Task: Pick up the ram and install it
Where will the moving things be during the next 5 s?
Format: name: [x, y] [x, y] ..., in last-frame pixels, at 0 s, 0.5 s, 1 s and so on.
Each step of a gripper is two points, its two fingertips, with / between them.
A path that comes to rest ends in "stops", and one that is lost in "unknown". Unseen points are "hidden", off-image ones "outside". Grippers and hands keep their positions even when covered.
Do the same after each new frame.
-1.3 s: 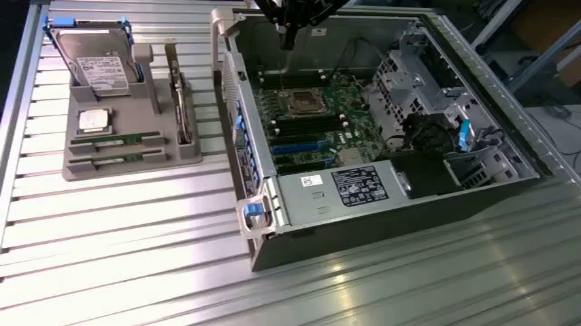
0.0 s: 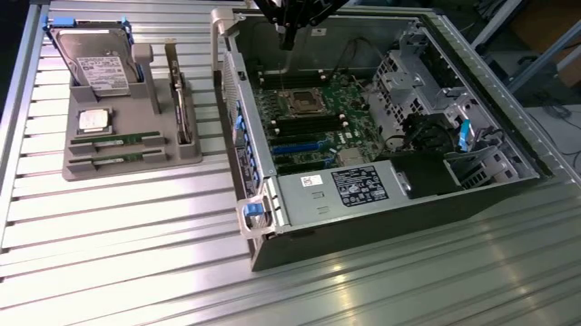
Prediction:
black robot gripper: [284, 49]/[289, 49] [270, 49]/[275, 49] [256, 50]/[261, 50] [243, 50]/[247, 50] [227, 51]/[231, 51] [202, 52]/[206, 52] [177, 52]/[182, 52] [153, 53]/[157, 53] [133, 54]/[137, 54] [119, 56]/[124, 56] [105, 58]/[110, 57]

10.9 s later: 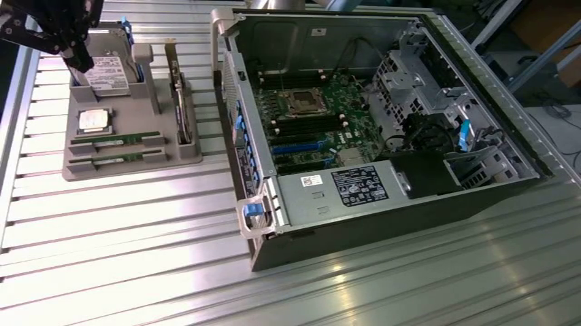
black robot gripper: [83, 71]/[87, 69] [83, 73]/[87, 70] [82, 75]/[86, 72] [82, 79]/[84, 75] [82, 80]/[84, 77] [83, 82]/[84, 78] [84, 83]/[84, 80] [84, 85]/[84, 81] [87, 90]/[87, 87] [89, 96]/[89, 93] [92, 103]/[92, 99]

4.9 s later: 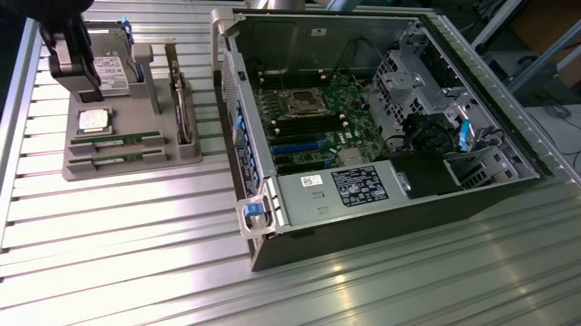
black robot gripper: [92, 101]/[92, 98] [95, 108]/[95, 104] [99, 114]/[99, 111] [102, 120]/[102, 117] [104, 124]/[104, 121] [106, 129]/[106, 125] [109, 133]/[109, 129] [111, 137]/[111, 133] [111, 139]/[111, 136] stops

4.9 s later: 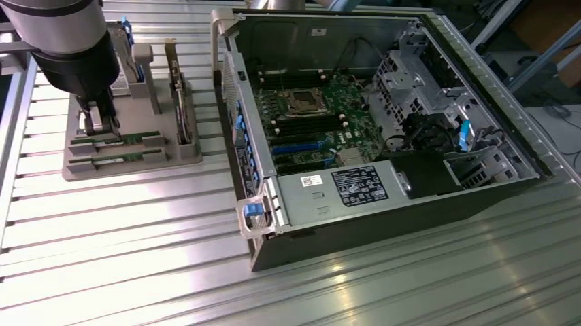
black robot gripper: [113, 143]/[113, 139] [113, 146]/[113, 141] [113, 148]/[113, 143] [114, 151]/[113, 145] [115, 155]/[114, 149] [117, 159]/[116, 152] [119, 160]/[118, 154] [124, 159]/[123, 153] [128, 159]/[127, 153] stops

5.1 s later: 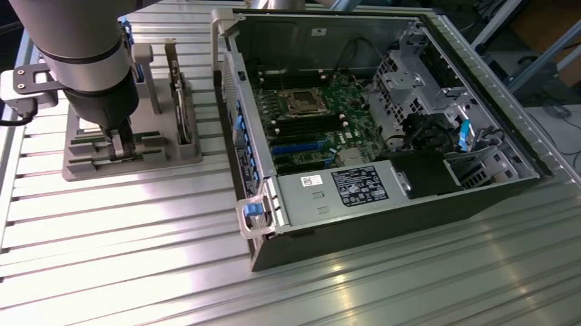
black robot gripper: [129, 161]/[128, 155] [129, 161]/[128, 155] [129, 161]/[128, 156] [129, 160]/[128, 157] [129, 160]/[128, 157] [129, 159]/[128, 157] [129, 159]/[128, 157] [129, 159]/[128, 157] [128, 156]/[127, 153] [127, 152]/[126, 150] [125, 149]/[124, 146]

